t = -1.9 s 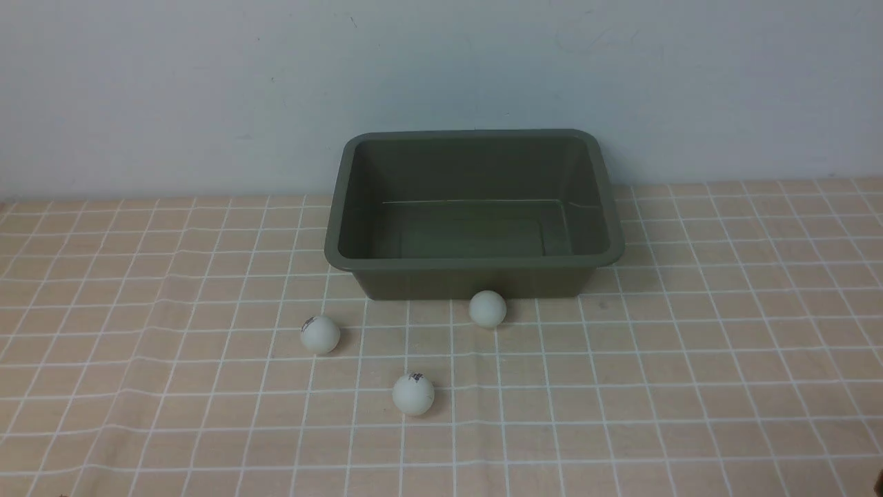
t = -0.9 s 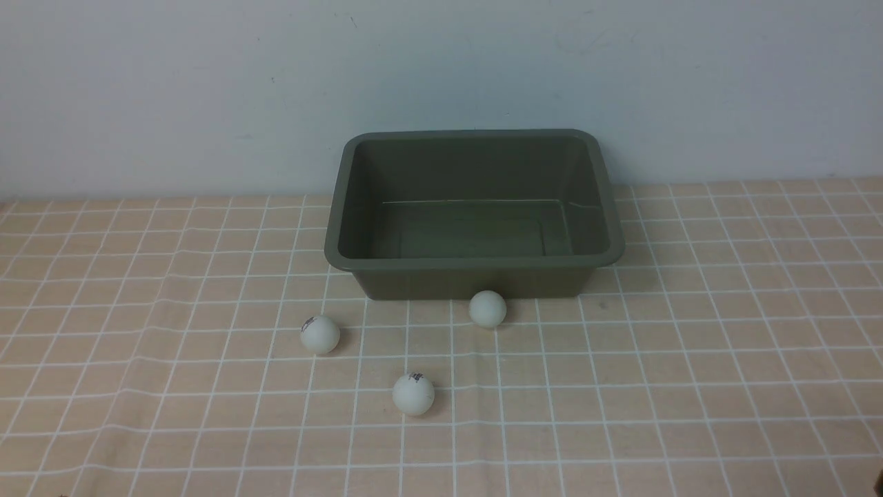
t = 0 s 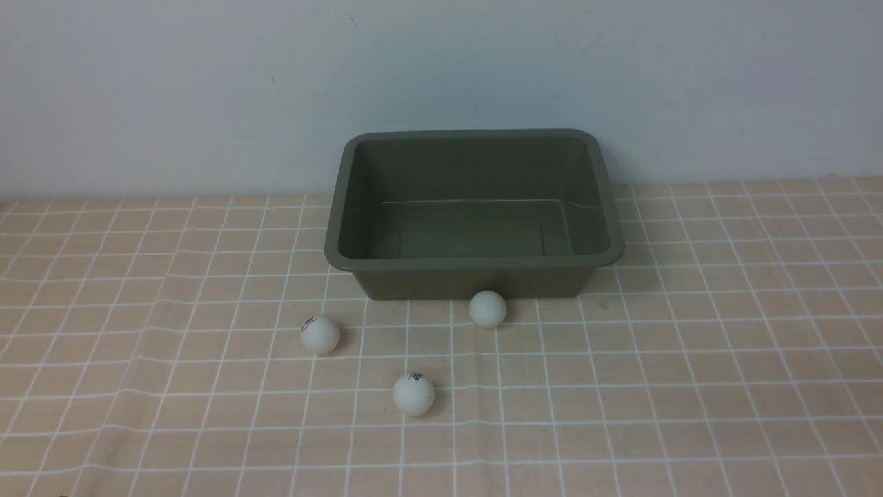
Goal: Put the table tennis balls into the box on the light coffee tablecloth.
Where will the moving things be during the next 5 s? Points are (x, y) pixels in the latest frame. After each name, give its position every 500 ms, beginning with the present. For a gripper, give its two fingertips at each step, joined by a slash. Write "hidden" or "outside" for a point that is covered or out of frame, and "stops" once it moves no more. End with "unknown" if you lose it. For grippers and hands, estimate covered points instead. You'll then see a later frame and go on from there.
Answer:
robot's left gripper: outside outside outside (22, 468)/(65, 458) (27, 417)/(75, 416) (163, 306)/(209, 328) (225, 265)/(262, 277) (297, 314)/(329, 325) (311, 305)/(343, 318) (310, 314)/(339, 327) (303, 322)/(332, 336)

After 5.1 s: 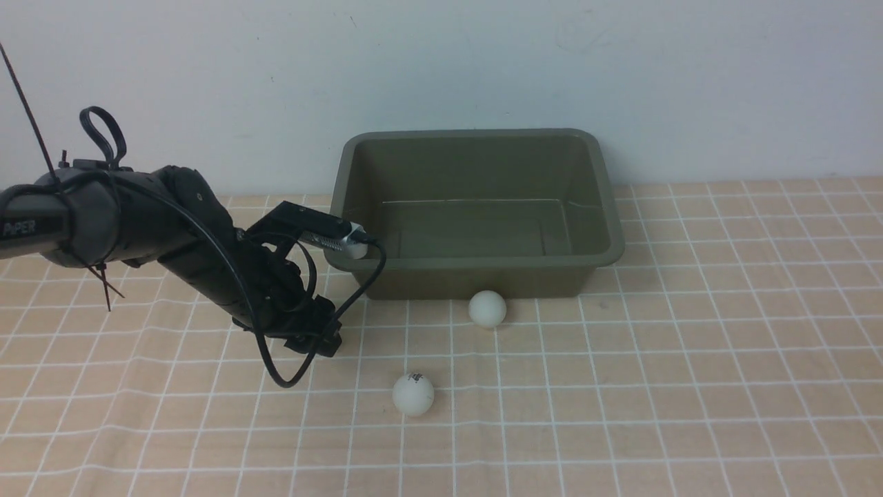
white table tennis ball: (414, 395) (414, 395) (414, 395) (414, 395) (414, 395) (414, 395) (414, 395) (414, 395) hidden hidden (426, 171)
robot's left gripper: (304, 333)/(332, 347) (312, 335)/(335, 345) (317, 215)/(340, 224) (382, 198)/(409, 214) outside/(376, 4) (306, 65)/(324, 77) (335, 349)/(359, 376) (377, 365)/(414, 390) (397, 389)/(426, 409) (449, 279)/(473, 303) (420, 179)/(442, 193)

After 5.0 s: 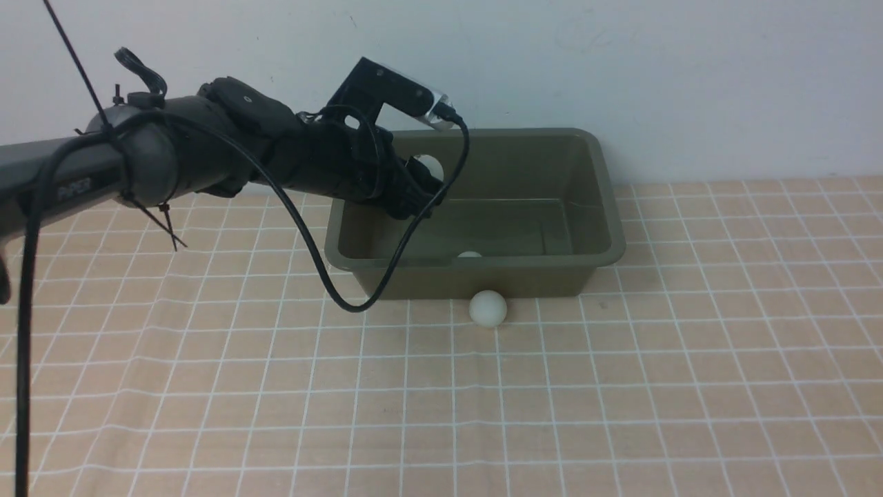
white table tennis ball: (426, 171) (387, 223) (389, 199) stops
robot's left gripper: (420, 179)/(442, 193) (377, 110)/(408, 132) (227, 47)/(264, 77) (214, 61)/(253, 90) (225, 61)/(263, 88) (225, 69)/(262, 97) (225, 70)/(263, 97) stops
robot's right gripper: outside outside (812, 413)/(853, 378) (695, 368)/(727, 342) (587, 378)/(617, 352) (554, 309)/(586, 290) (551, 343)/(580, 314) (596, 326)/(623, 309) (426, 431)/(439, 409) (529, 385)/(549, 370) (558, 309)/(580, 294)

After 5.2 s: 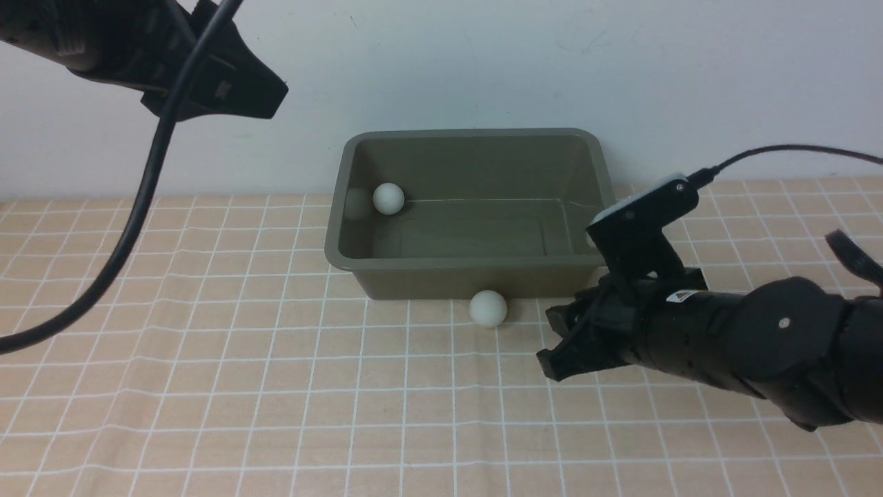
robot's right gripper: (555, 318)/(578, 306) (501, 386)/(520, 369) (545, 348)/(557, 324) (601, 276)/(626, 279) (546, 284)/(569, 279) (518, 218)/(541, 211) (513, 215)/(533, 211) (674, 281)/(699, 264) (563, 256)/(588, 240) (531, 329)/(554, 313) (495, 333)/(531, 312)

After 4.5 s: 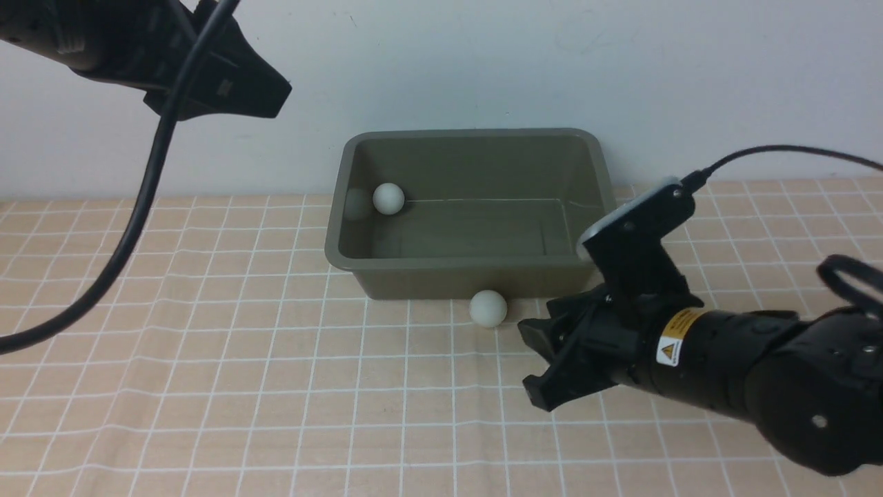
white table tennis ball: (487, 309) (487, 309) (487, 309) (487, 309) (487, 310) (487, 312) (494, 309) (502, 292) (536, 184) (527, 191) (499, 218)
robot's left gripper: (235, 69)/(273, 95) (236, 71)/(273, 97) (235, 78)/(272, 105) (235, 78)/(272, 105) (235, 79)/(272, 105) (238, 82)/(275, 108) (239, 84)/(276, 110) (240, 84)/(277, 110) (241, 84)/(278, 110) (241, 88)/(277, 114) (245, 94)/(281, 120)
robot's right gripper: (531, 329)/(554, 313) (495, 333)/(531, 312) (486, 348)/(527, 323) (461, 327)/(502, 305) (470, 332)/(509, 314) (463, 323)/(504, 307) (474, 322)/(504, 308) (487, 327)/(519, 303) (529, 165)/(565, 149) (507, 216)/(538, 201) (521, 127)/(568, 98)

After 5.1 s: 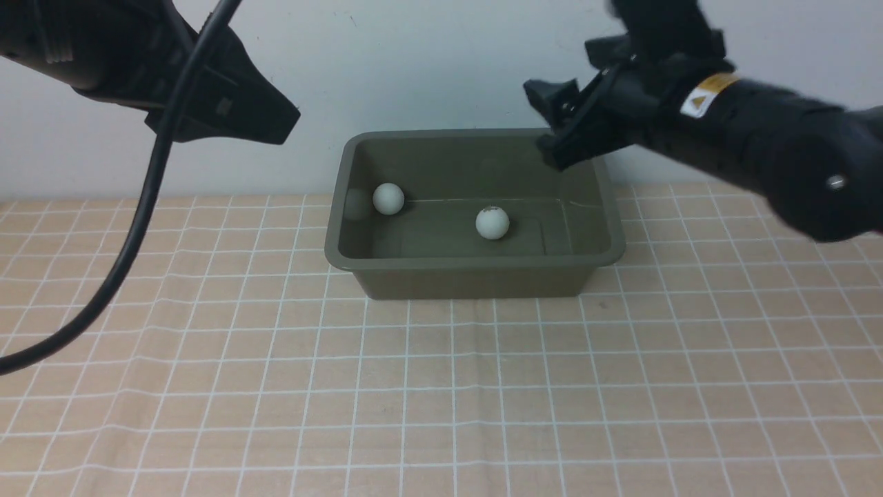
white table tennis ball: (493, 222) (483, 210) (477, 200) (496, 201) (521, 200) (516, 201) (503, 202) (495, 203) (498, 203) stops
robot's left gripper: (245, 97)/(281, 122) (246, 97)/(282, 123) (260, 95)/(295, 120) (265, 95)/(300, 120) (273, 97)/(307, 121) (288, 94)/(322, 116) (292, 98)/(326, 121) (292, 100)/(326, 123) (293, 100)/(327, 122) (299, 98)/(333, 120) (359, 70)/(392, 85)
robot's right gripper: (541, 87)/(592, 54) (792, 97)/(867, 35) outside (845, 341)/outside (838, 331)/outside (838, 336)/outside outside outside outside stops

